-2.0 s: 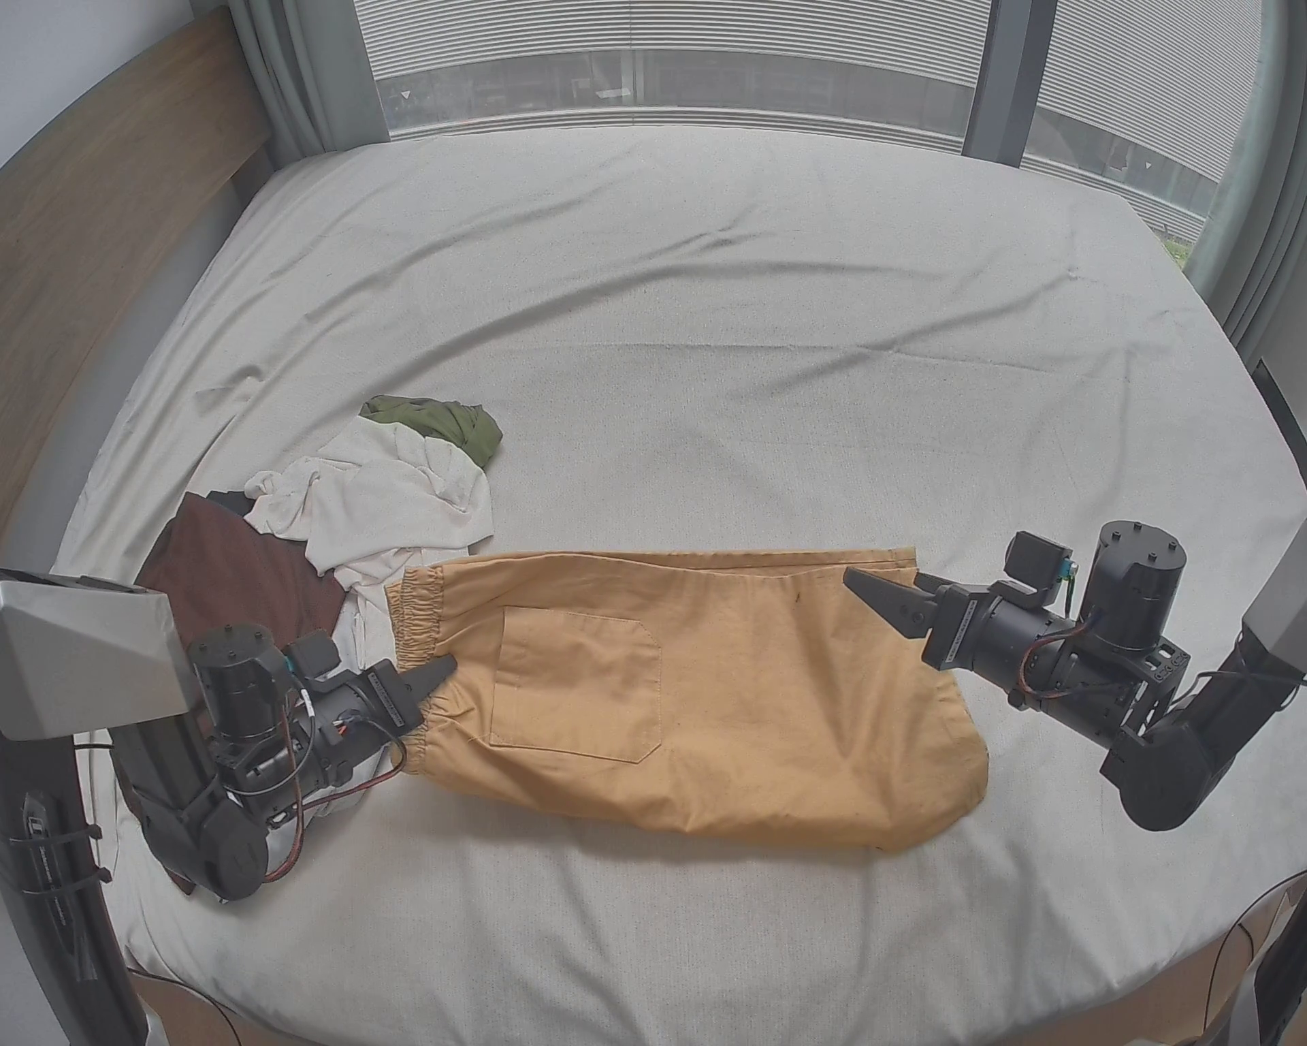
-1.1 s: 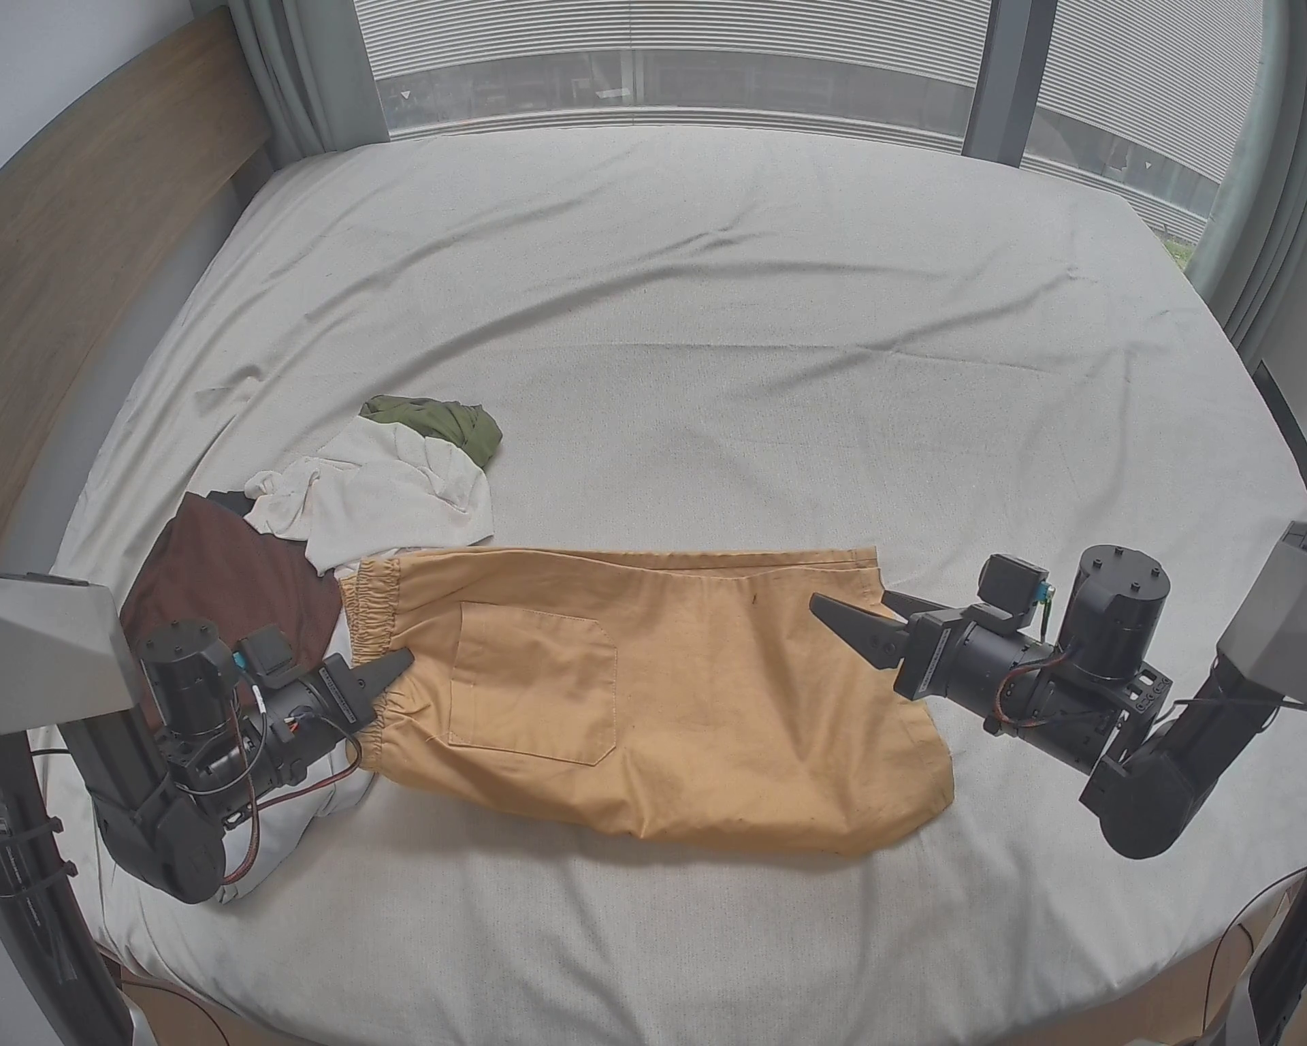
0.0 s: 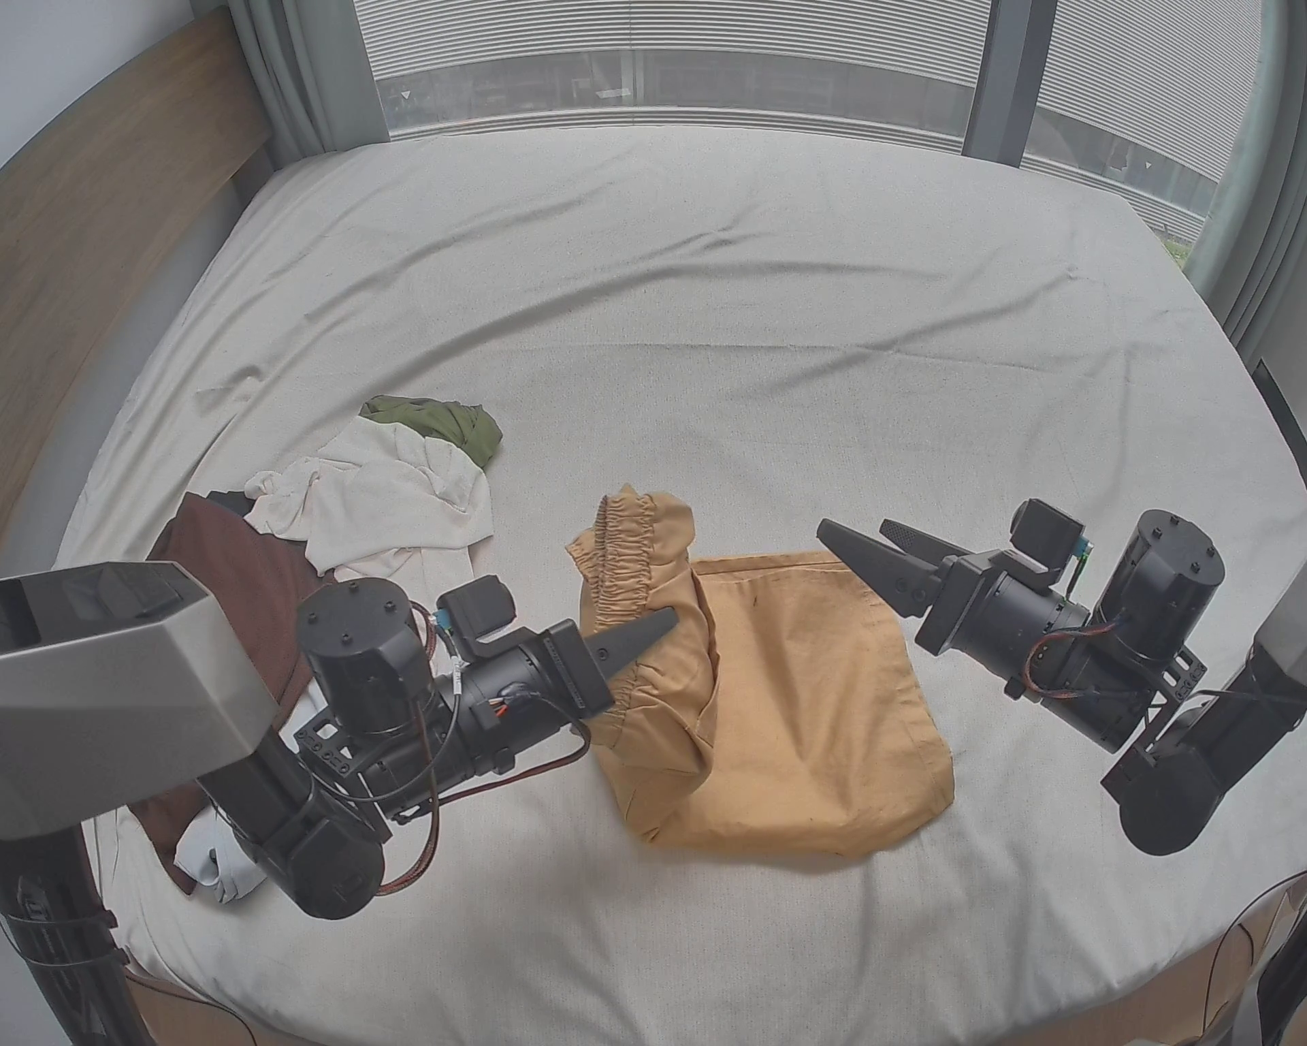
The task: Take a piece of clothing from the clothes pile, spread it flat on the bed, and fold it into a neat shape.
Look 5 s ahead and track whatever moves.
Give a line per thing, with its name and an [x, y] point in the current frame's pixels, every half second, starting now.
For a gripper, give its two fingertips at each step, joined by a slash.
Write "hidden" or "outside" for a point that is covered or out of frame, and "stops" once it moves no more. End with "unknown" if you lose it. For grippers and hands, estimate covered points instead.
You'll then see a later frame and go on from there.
tan shorts: [760, 693] [774, 693] [781, 697] [789, 702] stops
robot's left gripper: [667, 621]/[677, 617] [741, 621]/[751, 617] [790, 650]/[801, 647] [800, 660]/[811, 657] [791, 669]/[867, 649] [746, 683]/[827, 663] [599, 631]/[676, 614] [474, 608]/[555, 621] [424, 646]/[509, 697] [415, 669]/[495, 732] [410, 668]/[491, 729]
robot's right gripper: [829, 517]/[889, 517] [835, 498]/[895, 500] [840, 491]/[900, 494] [840, 487]/[900, 491] [841, 487]/[900, 491] [849, 523]/[910, 528] [841, 552]/[903, 553] [847, 626]/[912, 626] [890, 632]/[953, 639] [895, 671]/[961, 672] [877, 737]/[943, 733]

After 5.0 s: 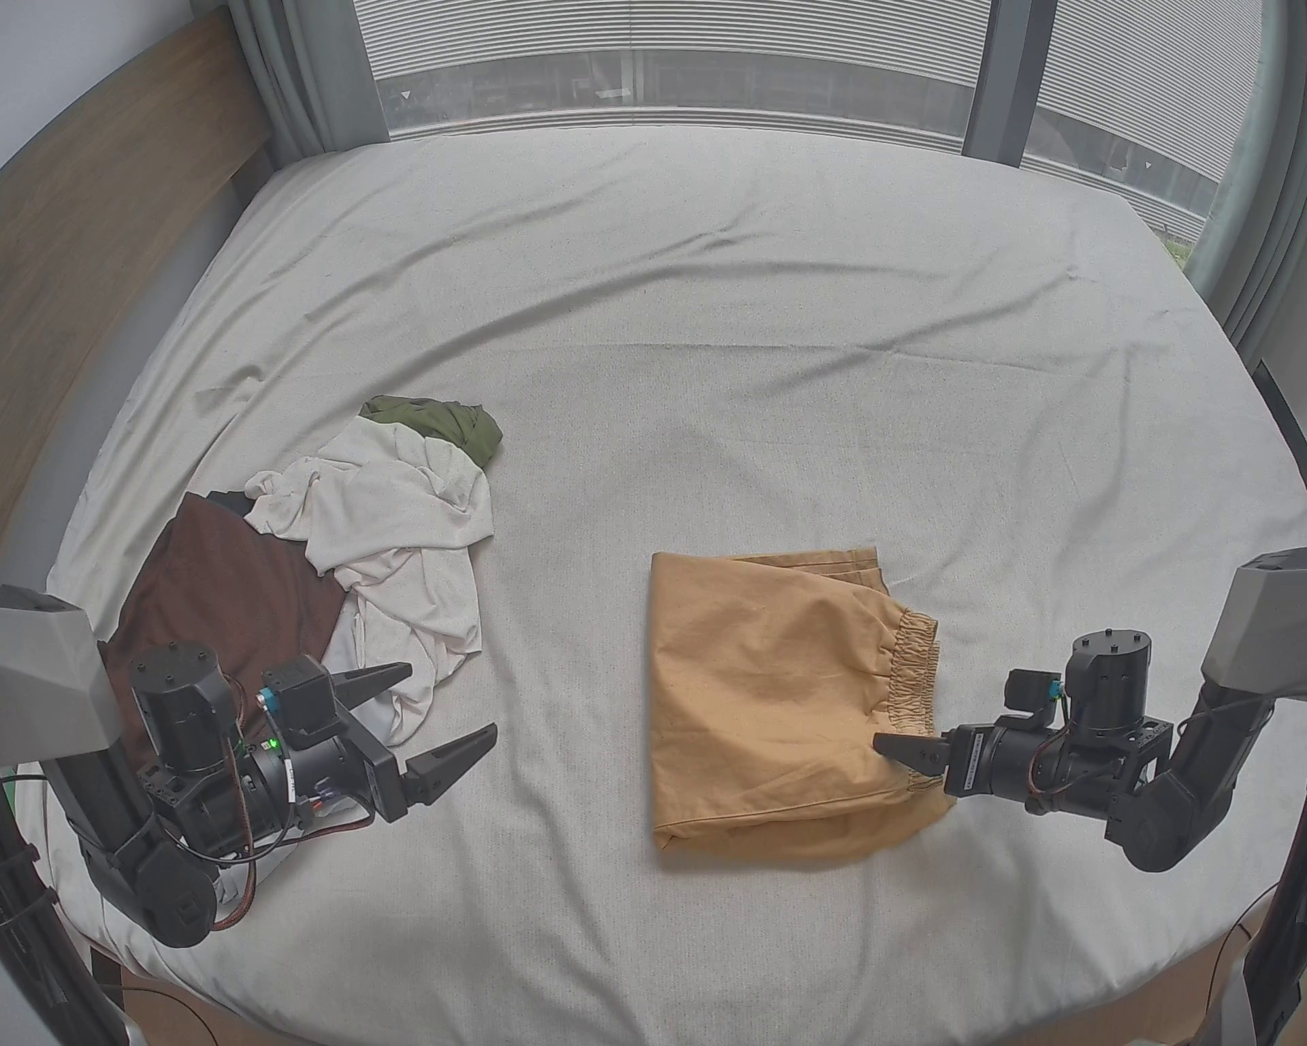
tan shorts: [792, 707] [791, 707] [788, 706] [786, 700] [773, 680] [758, 635] [739, 561] [725, 458] [709, 394] [686, 333] [697, 391]
robot's left gripper: [410, 668]/[491, 729] [408, 665]/[489, 727] [408, 668]/[489, 730] [405, 683]/[486, 747] [378, 697]/[459, 765] [365, 708]/[445, 776] [369, 714]/[449, 783] [371, 715]/[452, 785] [378, 718]/[458, 789] [381, 722]/[461, 794] [380, 731]/[460, 802]
robot's right gripper: [877, 737]/[943, 733] [846, 772]/[907, 773] [834, 757]/[893, 759] [855, 749]/[863, 749] [822, 695]/[830, 694] [797, 607]/[805, 607] [781, 494]/[790, 496] [769, 379]/[778, 384] [750, 312]/[759, 318] [723, 276]/[732, 281] [736, 442]/[744, 445]

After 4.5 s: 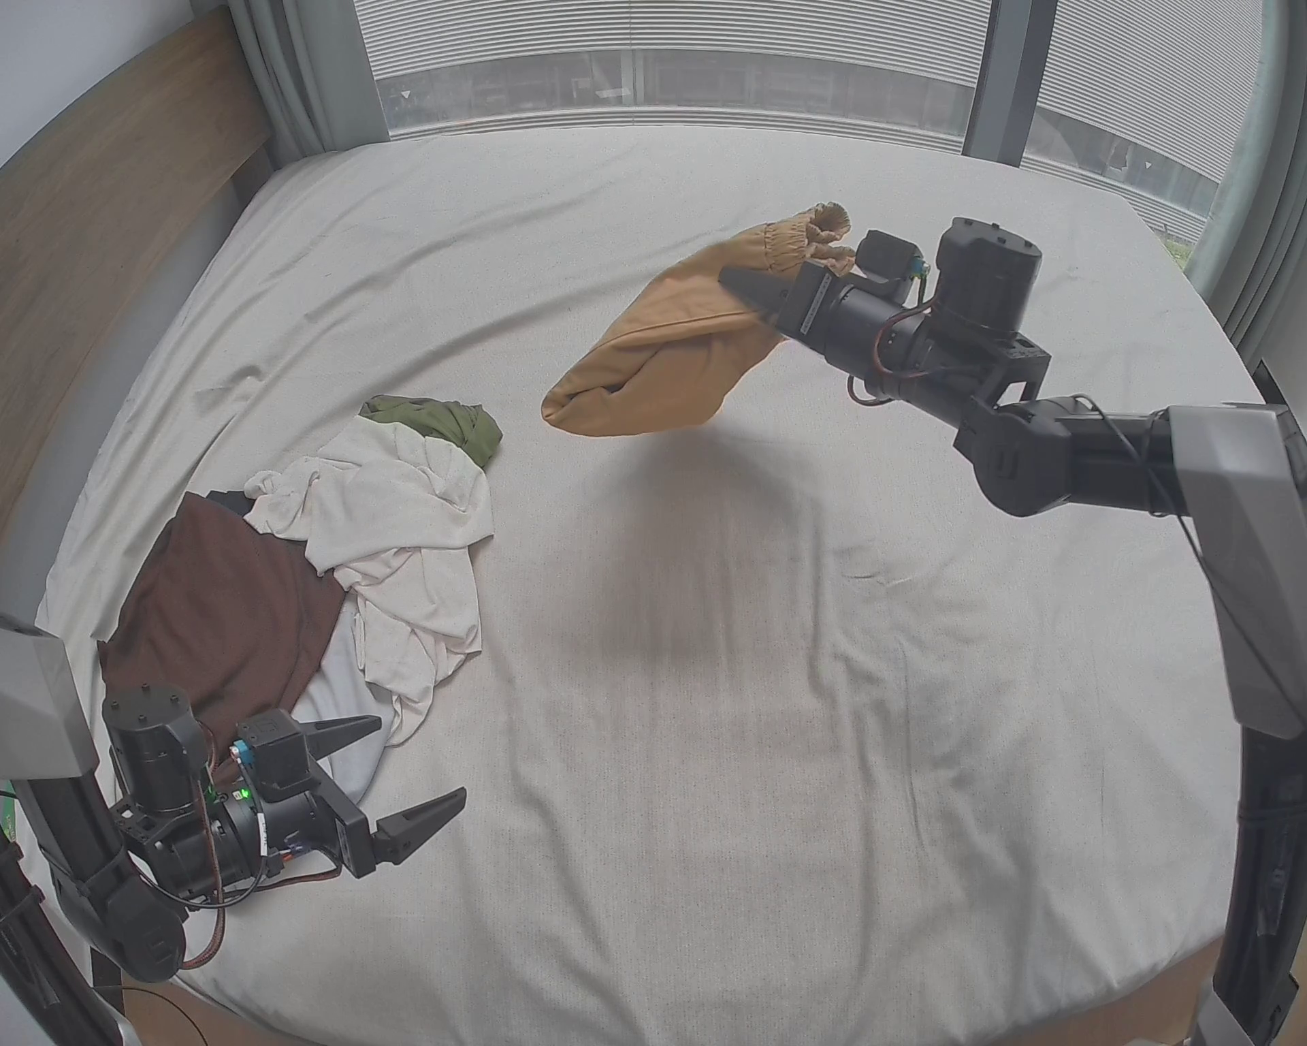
tan shorts: [686, 333] [697, 391] [708, 449] [715, 485] stops
robot's left gripper: [381, 722]/[461, 794] [380, 731]/[460, 802] [383, 730]/[463, 802] [393, 733]/[473, 806] [400, 720]/[481, 793] [395, 672]/[475, 755] [371, 710]/[396, 845] [252, 834]/[278, 969] [126, 873]/[200, 977] [58, 873]/[150, 926] [58, 874]/[150, 927]
robot's right gripper: [723, 276]/[732, 281] [736, 442]/[744, 445] [772, 507]/[780, 510] [751, 520]/[814, 539] [826, 569]/[893, 576] [1006, 520]/[1054, 521] [1199, 577]/[1213, 557] [1239, 718]/[1252, 669] [1227, 865]/[1268, 803] [1250, 850]/outside [1252, 854]/outside

